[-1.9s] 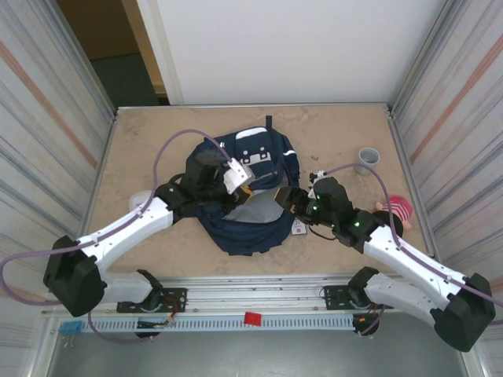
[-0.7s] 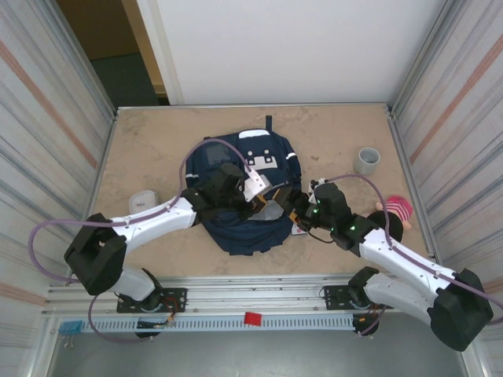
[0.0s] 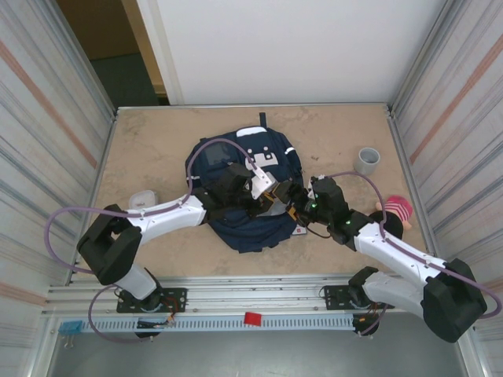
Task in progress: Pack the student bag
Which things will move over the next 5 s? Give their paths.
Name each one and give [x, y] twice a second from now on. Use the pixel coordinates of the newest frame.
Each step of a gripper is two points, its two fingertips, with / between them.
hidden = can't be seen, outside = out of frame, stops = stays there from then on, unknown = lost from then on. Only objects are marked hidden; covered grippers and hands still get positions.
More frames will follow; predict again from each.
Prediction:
robot's left gripper: [272, 197]/[274, 201] [258, 184]/[270, 198] [217, 174]/[235, 181] [204, 178]/[216, 196] [199, 198]/[204, 219] [191, 184]/[197, 204] [200, 179]/[203, 198] [205, 193]/[205, 197] [203, 192]/[203, 193] [204, 195]/[205, 196] [210, 209]/[210, 210]
robot's right gripper: [275, 190]/[286, 206] [272, 189]/[288, 199] [247, 200]/[268, 190] [249, 226]/[257, 202] [252, 233]/[252, 212] [253, 215]/[253, 212] [254, 214]/[254, 208] [258, 214]/[258, 207] [260, 206]/[272, 198] [258, 212]/[270, 219] [249, 206]/[257, 214]

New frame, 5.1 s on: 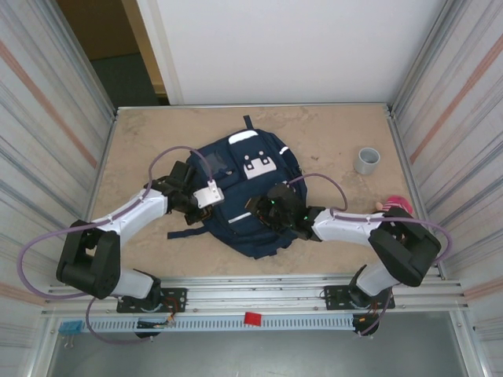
navy blue backpack: [248, 192] [248, 192] [248, 192] [248, 192] [248, 192] [240, 186] [236, 182] stops
robot's left gripper: [209, 211]/[209, 211] [208, 209]/[208, 210] [209, 209]/[209, 210] [208, 208]/[208, 209] [209, 207]/[209, 208] [211, 208]/[212, 209] [230, 218]/[230, 219] [224, 194]/[232, 215] [222, 191]/[229, 215] [232, 191]/[234, 215] [242, 198]/[243, 199]
robot's right gripper: [248, 206]/[255, 213] [254, 199]/[265, 211] [263, 204]/[276, 219] [263, 204]/[277, 221] [263, 208]/[275, 221] [259, 199]/[260, 201] [254, 173]/[255, 174] [259, 170]/[260, 170] [265, 168]/[272, 169] [284, 166]/[297, 167] [279, 198]/[292, 196]

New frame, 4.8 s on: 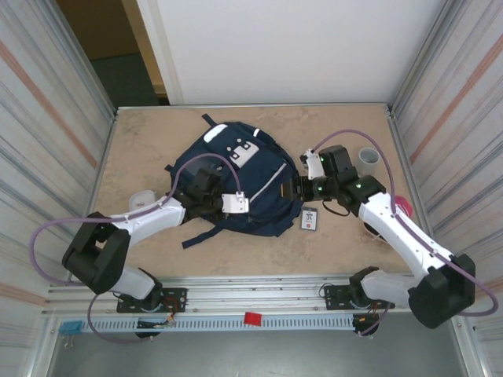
robot's left gripper: [238, 202]/[239, 206] [242, 201]/[243, 203] [242, 200]/[242, 201] [244, 197]/[244, 198] [237, 197]/[238, 199] [203, 196]/[223, 200] [198, 207]/[215, 197] [186, 181]/[206, 176] [233, 194]/[237, 223] [240, 194]/[238, 220] [238, 192]/[239, 194]
robot's right gripper: [282, 189]/[295, 188] [266, 216]/[280, 214] [254, 212]/[267, 213] [263, 204]/[263, 204] [290, 201]/[290, 201] [274, 215]/[274, 215] [268, 210]/[279, 212] [252, 216]/[263, 217] [269, 207]/[280, 208] [268, 208]/[280, 209] [271, 213]/[282, 212]

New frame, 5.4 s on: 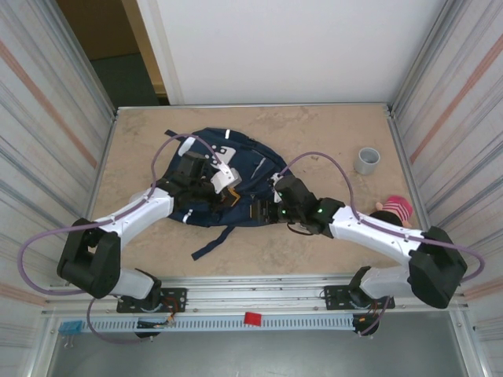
robot's left gripper: [240, 195]/[240, 197] [239, 194]/[239, 196] [237, 192]/[238, 194] [238, 193]/[238, 194] [238, 193]/[239, 194] [238, 192]/[239, 193] [235, 189]/[241, 200] [202, 208]/[220, 207] [197, 200]/[214, 192] [200, 178]/[215, 169] [201, 210]/[211, 196]
robot's right gripper: [252, 210]/[264, 209] [252, 200]/[254, 200] [257, 201]/[258, 201] [250, 202]/[260, 203] [243, 200]/[252, 200] [253, 196]/[254, 196] [258, 204]/[258, 204] [256, 213]/[257, 213] [238, 224]/[239, 224] [229, 219]/[230, 219] [229, 220]/[229, 220]

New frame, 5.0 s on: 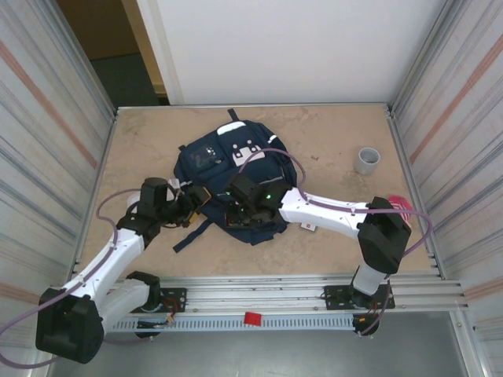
robot's left gripper: [201, 210]/[211, 196] [218, 209]/[224, 199] [221, 203]/[221, 202] [212, 204]/[213, 204] [213, 203]/[213, 203] [213, 203]/[213, 202] [215, 202]/[215, 202] [212, 205]/[213, 204] [215, 204]/[216, 204] stops
robot's right gripper: [229, 220]/[229, 220] [229, 220]/[229, 220] [238, 215]/[239, 215] [241, 219]/[249, 219] [225, 222]/[234, 222] [221, 219]/[228, 219] [223, 218]/[227, 218] [236, 214]/[237, 214] [230, 221]/[244, 222] [231, 203]/[244, 208] [231, 197]/[244, 202]

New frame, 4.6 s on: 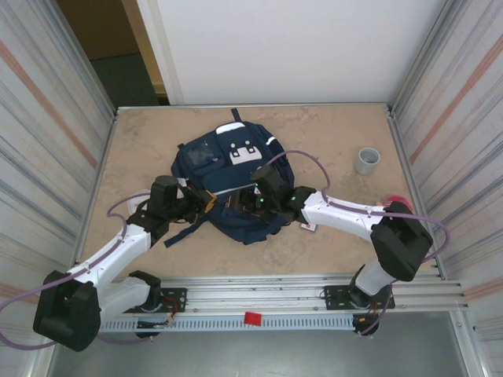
navy blue backpack: [234, 181] [234, 181] [235, 180] [243, 179] [244, 179] [244, 182] [244, 184] stops
robot's left gripper: [216, 199]/[216, 198] [218, 202]/[218, 201] [214, 201]/[223, 192] [218, 178]/[232, 201] [231, 190]/[234, 204] [241, 203]/[241, 204] stops
robot's right gripper: [231, 202]/[244, 207] [232, 194]/[244, 200] [238, 190]/[238, 190] [249, 189]/[249, 189] [252, 190]/[252, 190] [246, 201]/[257, 200] [243, 205]/[254, 205] [255, 201]/[257, 201] stops

